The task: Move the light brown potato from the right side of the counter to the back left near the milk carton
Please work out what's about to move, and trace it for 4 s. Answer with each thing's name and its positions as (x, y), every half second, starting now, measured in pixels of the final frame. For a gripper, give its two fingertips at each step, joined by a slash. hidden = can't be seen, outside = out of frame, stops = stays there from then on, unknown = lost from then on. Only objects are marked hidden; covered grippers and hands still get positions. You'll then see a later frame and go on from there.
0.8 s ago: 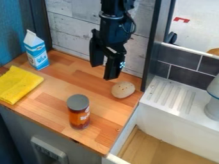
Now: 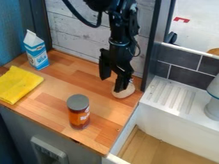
light brown potato: (123, 90) (123, 90) (121, 88) (98, 67) (83, 64) (74, 69) (64, 73) (65, 73) (66, 72)
black robot gripper: (104, 79)/(118, 92) (109, 89)/(124, 100) (109, 92)/(120, 100) (87, 73)/(98, 79) (72, 70)/(83, 75) (63, 75)/(73, 80) (53, 79)/(63, 84) (48, 73)/(61, 78) (42, 67)/(60, 72)

